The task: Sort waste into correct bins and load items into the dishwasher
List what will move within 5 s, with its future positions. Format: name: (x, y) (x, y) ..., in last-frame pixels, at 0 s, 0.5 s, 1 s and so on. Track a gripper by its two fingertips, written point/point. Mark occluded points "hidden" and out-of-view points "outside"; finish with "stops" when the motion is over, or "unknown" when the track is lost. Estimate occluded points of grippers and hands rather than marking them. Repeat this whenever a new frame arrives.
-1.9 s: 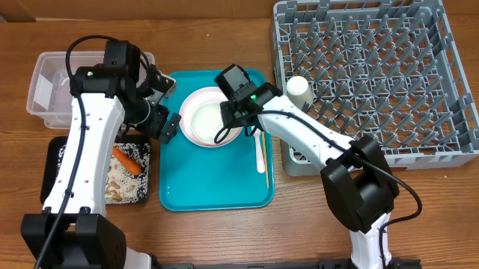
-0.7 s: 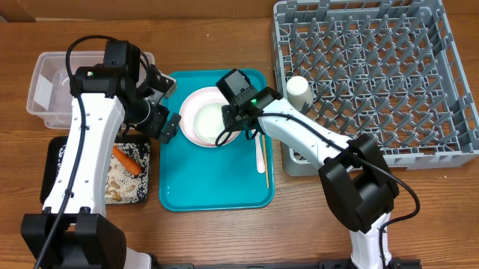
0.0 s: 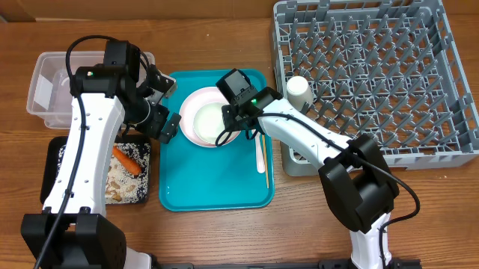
white bowl: (213, 123) (213, 123) (213, 123) (213, 122) (211, 115) (207, 116) (201, 121) (205, 124) (216, 121) stops
robot's right gripper: (237, 119)/(240, 118) (236, 118)/(240, 118) (236, 118)/(240, 117) (238, 117)/(238, 117) (235, 107)/(236, 107) (231, 109)/(231, 109) (226, 113)/(226, 112) (224, 111)/(224, 111) (230, 109)/(231, 109) (231, 109)/(237, 108) (236, 113)/(243, 112)

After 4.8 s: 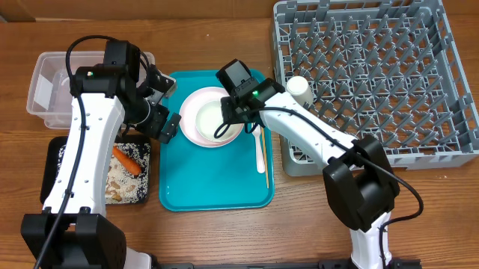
white bowl: (216, 121) (216, 121) (216, 121) (216, 121) (216, 121) (215, 121) (215, 121) (214, 121) (212, 115) (211, 107) (257, 76)
robot's right gripper: (234, 113)/(240, 112) (236, 112)/(242, 110) (237, 114)/(243, 113) (237, 114)/(242, 113) (237, 114)/(243, 113) (238, 115)/(243, 114) (240, 115)/(240, 115) (240, 119)/(240, 119) (237, 112)/(238, 112) (237, 108)/(237, 108) (264, 81)/(264, 81)

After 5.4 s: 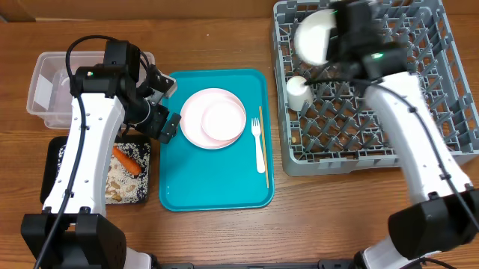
white bowl: (317, 37) (372, 6) (355, 21) (348, 19) (352, 19) (358, 20) (349, 22) (337, 32) (328, 46) stops
robot's right gripper: (358, 37)/(358, 37) outside (364, 16)/(364, 16) (353, 8)/(353, 8) (362, 7)/(362, 7) (364, 13)/(364, 13) (343, 21)/(343, 21) (327, 31)/(332, 27) (297, 43)/(314, 26) (285, 49)/(313, 36) (244, 84)/(272, 81)

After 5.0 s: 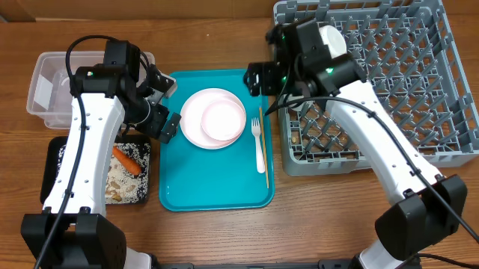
small pink bowl: (223, 120) (223, 120) (223, 120) (223, 120) (223, 120) (223, 120) (223, 120) (223, 120) (223, 121) (222, 126) (226, 108)
robot's left gripper: (141, 118)/(175, 133) (141, 118)/(175, 133) (141, 118)/(175, 133) (170, 100)/(200, 109) (188, 107)/(204, 110) (194, 124)/(212, 123) (194, 132)/(210, 129) (195, 127)/(209, 124) (197, 128)/(207, 125) (201, 130)/(202, 130) (201, 107)/(201, 107)
robot's right gripper: (244, 84)/(272, 81) (241, 104)/(268, 101) (235, 114)/(263, 109) (249, 129)/(281, 124) (252, 129)/(282, 125) (252, 123)/(284, 118) stops

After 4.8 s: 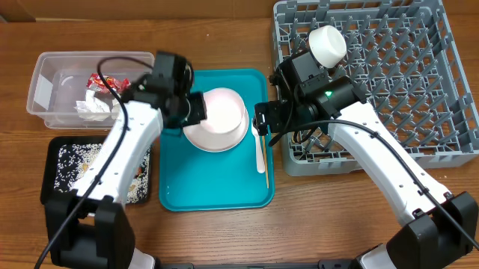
small pink bowl: (222, 111) (232, 104) (235, 112) (251, 118) (262, 120) (273, 112) (336, 68) (364, 55) (391, 41) (382, 50) (383, 65)
robot's left gripper: (199, 115)/(199, 115) (207, 108)/(207, 108) (213, 112)/(213, 112) (234, 120)/(234, 120) (238, 117)/(238, 117) (239, 113)/(258, 114) (232, 114)/(269, 115) stops
robot's right gripper: (255, 125)/(288, 120) (249, 127)/(280, 122) (252, 122)/(279, 117) (264, 117)/(280, 114) (284, 115)/(285, 115) (297, 111)/(297, 111) (365, 69)/(365, 69) (431, 32)/(431, 32) (414, 42)/(414, 42) (388, 51)/(388, 51) (395, 62)/(395, 62)

